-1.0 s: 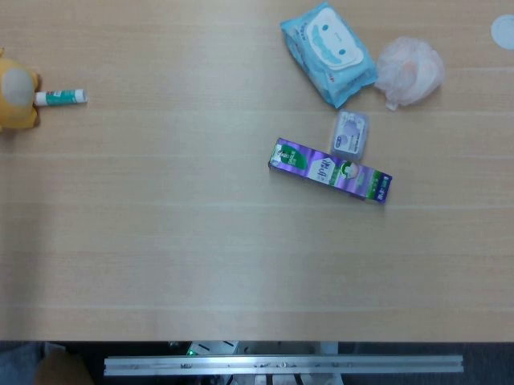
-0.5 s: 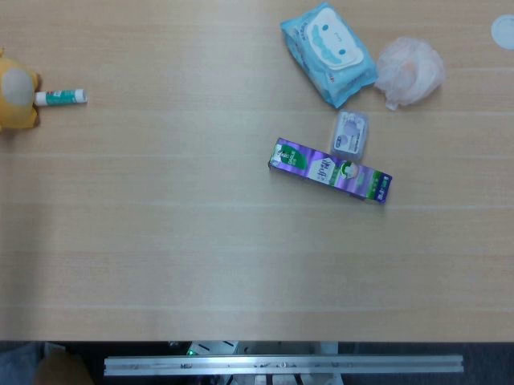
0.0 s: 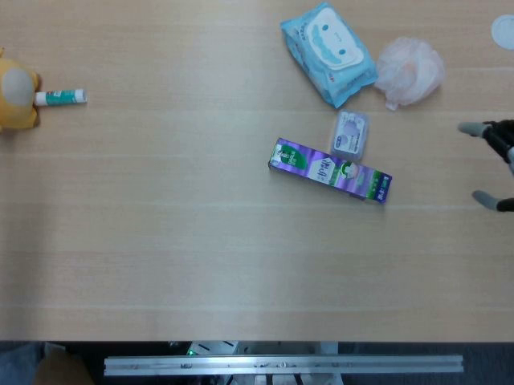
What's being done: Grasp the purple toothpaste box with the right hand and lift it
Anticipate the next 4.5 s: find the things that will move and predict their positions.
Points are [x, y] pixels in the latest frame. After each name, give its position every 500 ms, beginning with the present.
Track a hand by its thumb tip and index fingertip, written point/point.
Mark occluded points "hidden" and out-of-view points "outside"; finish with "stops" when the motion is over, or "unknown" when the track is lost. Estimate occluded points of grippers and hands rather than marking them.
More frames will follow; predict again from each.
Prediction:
purple toothpaste box: [331, 170] [331, 170] [331, 170] [331, 170] [328, 173] [324, 170] [313, 165] [309, 157] [305, 161] [304, 171]
five-fingered robot hand: [475, 195]/[460, 127] [381, 192]/[346, 113] [338, 184]/[294, 122] [321, 192]/[280, 127] [307, 204]/[266, 145] [300, 187]/[268, 148] [289, 182]/[259, 140] [285, 171]/[261, 122] [281, 173]/[255, 127] [283, 183]/[247, 132]

